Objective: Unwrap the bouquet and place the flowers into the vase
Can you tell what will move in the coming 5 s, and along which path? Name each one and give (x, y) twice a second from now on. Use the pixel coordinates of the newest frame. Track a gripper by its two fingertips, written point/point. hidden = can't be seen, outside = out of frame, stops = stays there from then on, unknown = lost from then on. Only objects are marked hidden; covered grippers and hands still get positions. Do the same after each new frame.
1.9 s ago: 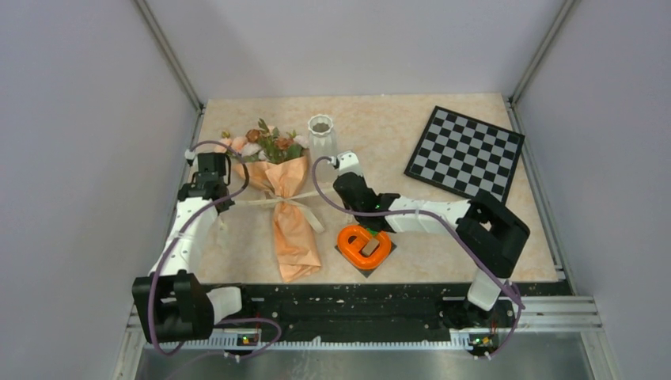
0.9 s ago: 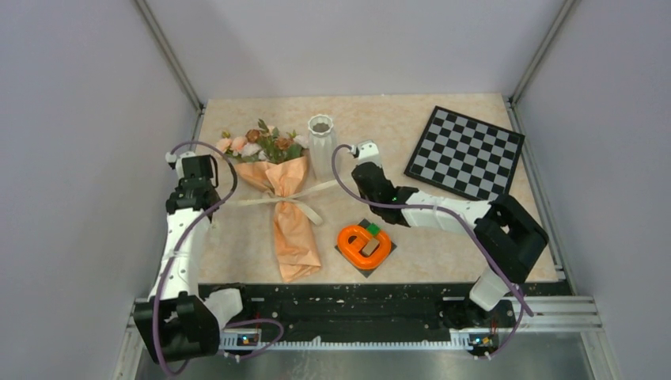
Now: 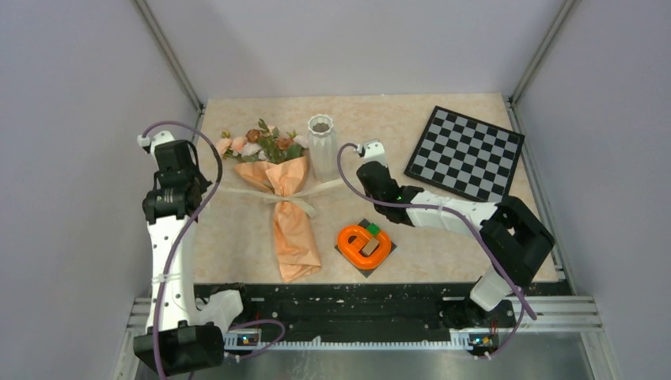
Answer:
cream ribbon: (282, 197) (282, 197) (282, 197) (283, 197) (284, 197) (287, 197) (290, 196) (293, 196) (295, 198) stops
robot's left gripper: (193, 184)/(193, 184) (178, 175)/(178, 175) (159, 170)/(159, 170) (142, 165)/(142, 165) (122, 165)/(122, 165) (126, 169)/(126, 169) (118, 170)/(118, 170) (114, 171)/(114, 171) (103, 172)/(103, 172) (91, 171)/(91, 171) (98, 171)/(98, 171)
robot's right gripper: (374, 179)/(374, 179) (378, 179)/(378, 179) (381, 180)/(381, 180) (385, 182)/(385, 182) (392, 178)/(392, 178) (403, 176)/(403, 176) (412, 175)/(412, 175) (420, 174)/(420, 174) (425, 175)/(425, 175) (427, 174)/(428, 174) (431, 166)/(432, 166)

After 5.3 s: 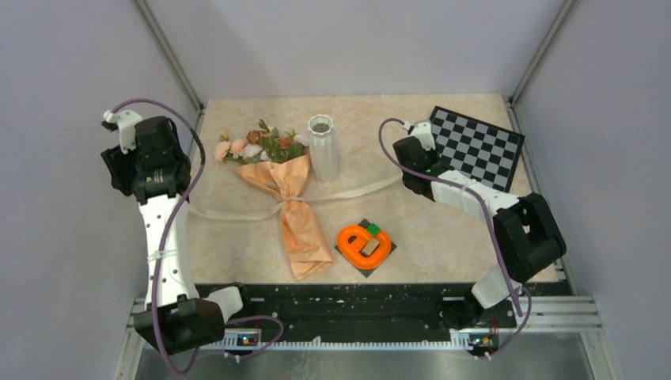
robot's left gripper: (112, 185)/(132, 173) (128, 187)/(162, 168) (219, 196)/(245, 182) (251, 215)/(271, 201) (256, 209)/(275, 198) (262, 209)/(277, 201) (269, 202)/(283, 196) (280, 205)/(291, 201) (290, 216)/(300, 213) (279, 196)/(295, 196) (292, 198)/(303, 201)
robot's right gripper: (431, 165)/(439, 164) (416, 166)/(443, 162) (385, 175)/(409, 169) (329, 210)/(345, 199) (314, 205)/(326, 195) (317, 207)/(324, 201) (326, 198)/(326, 198) (332, 194)/(333, 193) (335, 198)/(351, 189) (346, 220)/(363, 211) (354, 220)/(371, 211)

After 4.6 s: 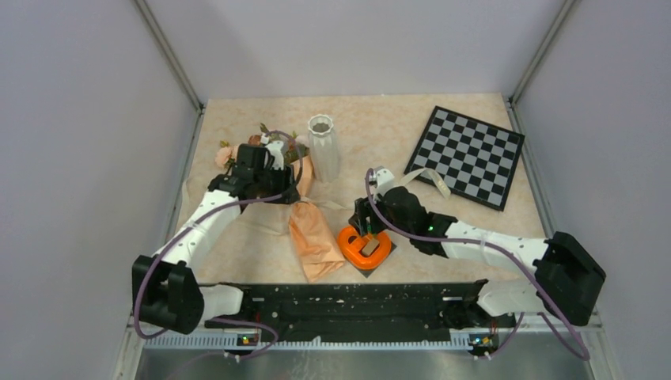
robot's right gripper: (350, 220)/(366, 211) (354, 227)/(370, 217) (343, 237)/(358, 227) (331, 243)/(343, 235) (325, 243)/(335, 237) (329, 242)/(331, 241) stops

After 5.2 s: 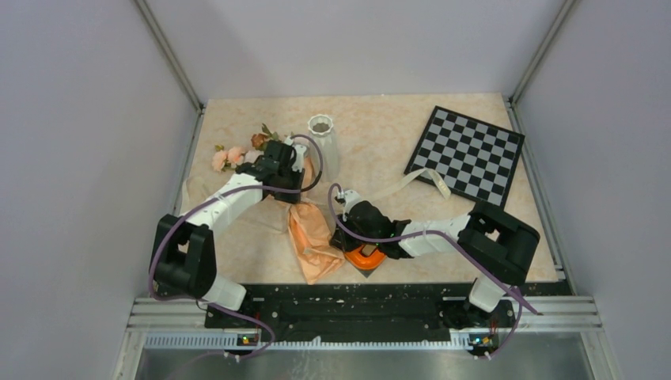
robot's left gripper: (294, 199)/(299, 200) (295, 201)/(300, 202) (296, 203)/(298, 203) (298, 198)/(298, 198) (299, 195)/(300, 195) (285, 188)/(306, 193) (262, 191)/(289, 184) (270, 193)/(293, 181) (275, 202)/(294, 188) (279, 206)/(295, 194) (278, 202)/(291, 193)
robot's right gripper: (330, 242)/(330, 242) (330, 242)/(330, 242) (330, 242)/(330, 242) (330, 242)/(330, 242) (331, 242)/(331, 241) (331, 241)/(332, 240) (310, 215)/(319, 208) (294, 212)/(302, 204) (296, 213)/(304, 206) (295, 208)/(304, 201) (298, 204)/(306, 198)

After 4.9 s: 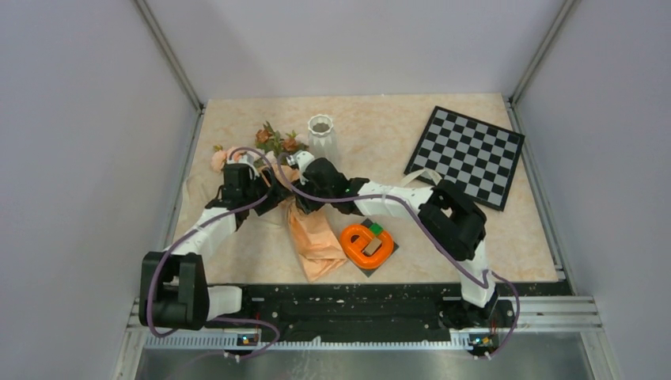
robot's left gripper: (278, 202)/(292, 193) (279, 201)/(289, 194) (282, 200)/(286, 197) (285, 198)/(285, 198) (285, 203)/(285, 203) stops

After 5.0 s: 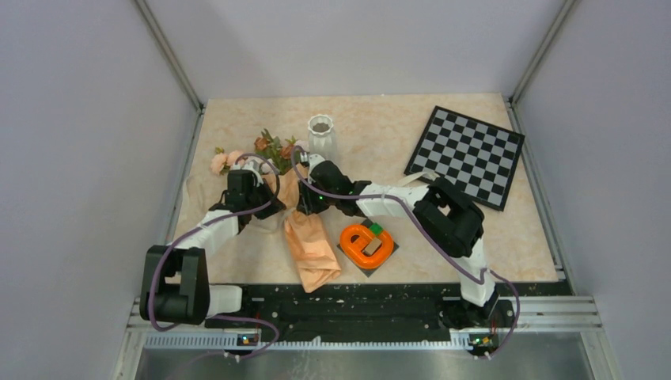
robot's left gripper: (285, 206)/(285, 206) (284, 206)/(284, 206) (285, 207)/(285, 207) (276, 212)/(285, 207) (274, 203)/(289, 199) (291, 208)/(301, 207) (295, 207)/(306, 207) (301, 208)/(304, 208) (299, 204)/(299, 204) (294, 205)/(298, 204) (297, 209)/(305, 208)
robot's right gripper: (298, 208)/(304, 205) (302, 206)/(302, 206) (309, 207)/(309, 207) stops

